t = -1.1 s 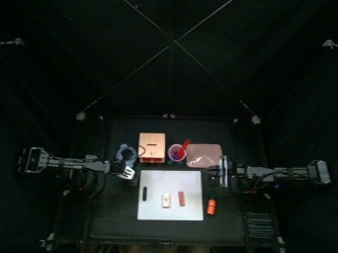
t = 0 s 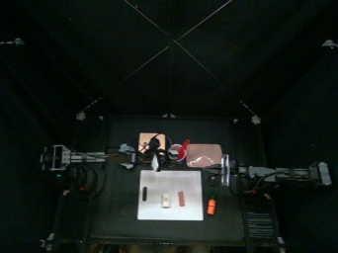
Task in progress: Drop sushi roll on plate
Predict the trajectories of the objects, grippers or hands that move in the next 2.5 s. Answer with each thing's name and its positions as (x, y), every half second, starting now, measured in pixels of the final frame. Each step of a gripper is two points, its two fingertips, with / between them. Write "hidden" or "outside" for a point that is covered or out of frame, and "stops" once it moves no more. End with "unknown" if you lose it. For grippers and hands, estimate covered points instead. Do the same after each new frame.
dark sushi roll: (174, 153) (191, 152) (200, 149) (205, 153) (204, 156) (208, 154)
robot's left gripper: (172, 154)/(174, 162) (193, 145)/(197, 154) (200, 143)/(206, 150) (204, 153)/(209, 160) (203, 154)/(210, 162) (202, 148)/(209, 156)

